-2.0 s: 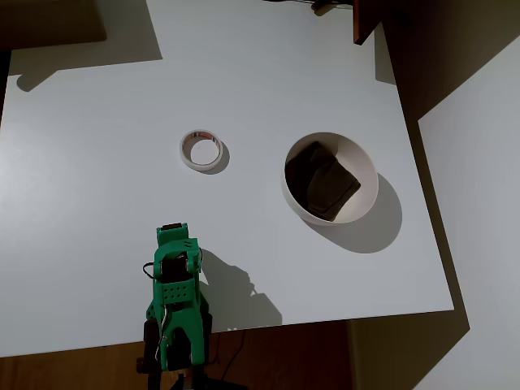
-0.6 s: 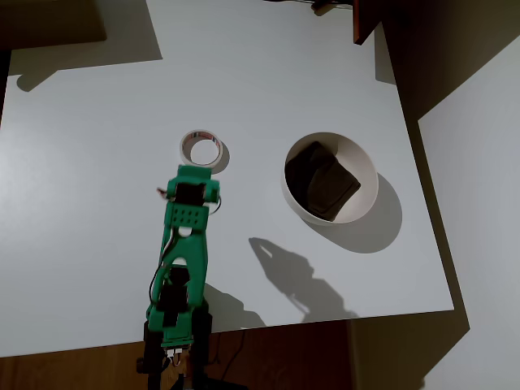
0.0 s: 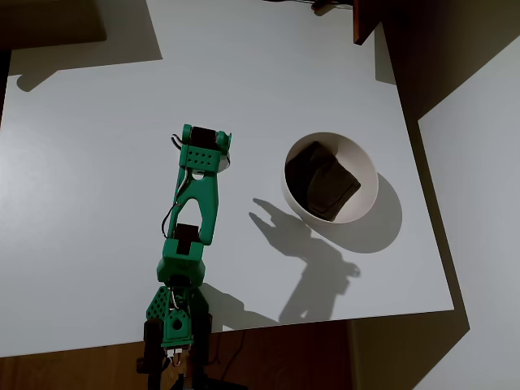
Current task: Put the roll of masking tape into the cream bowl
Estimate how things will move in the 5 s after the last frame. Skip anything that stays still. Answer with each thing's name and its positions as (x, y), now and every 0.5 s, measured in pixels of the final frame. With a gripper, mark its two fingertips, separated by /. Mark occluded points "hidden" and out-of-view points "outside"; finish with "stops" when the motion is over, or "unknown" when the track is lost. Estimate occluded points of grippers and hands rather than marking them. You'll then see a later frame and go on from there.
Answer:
roll of masking tape: (201, 150) (201, 150) (201, 150) (201, 150) (201, 150) (201, 150) (220, 146) (245, 141) (270, 137) (292, 148) (315, 163)
gripper: (203, 166)/(206, 150) (212, 168)/(216, 151) (203, 166)/(205, 150) (202, 170)/(205, 155) (200, 175)/(202, 162) (198, 172)/(199, 169) (200, 163)/(200, 160) (199, 143)/(199, 139) (246, 156)/(248, 153) (323, 176)/(325, 173) (332, 197)/(334, 195)

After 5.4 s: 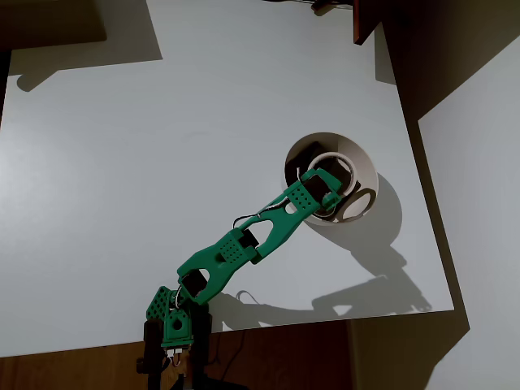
roll of masking tape: (332, 175) (328, 176) (323, 184) stops
gripper: (321, 194)/(323, 191) (318, 193)/(320, 191) (322, 192)/(328, 186) (301, 169)/(301, 169) (222, 143)/(222, 143) (170, 188)/(170, 188) (172, 208)/(172, 208) (175, 221)/(175, 221) (176, 232)/(176, 232) stops

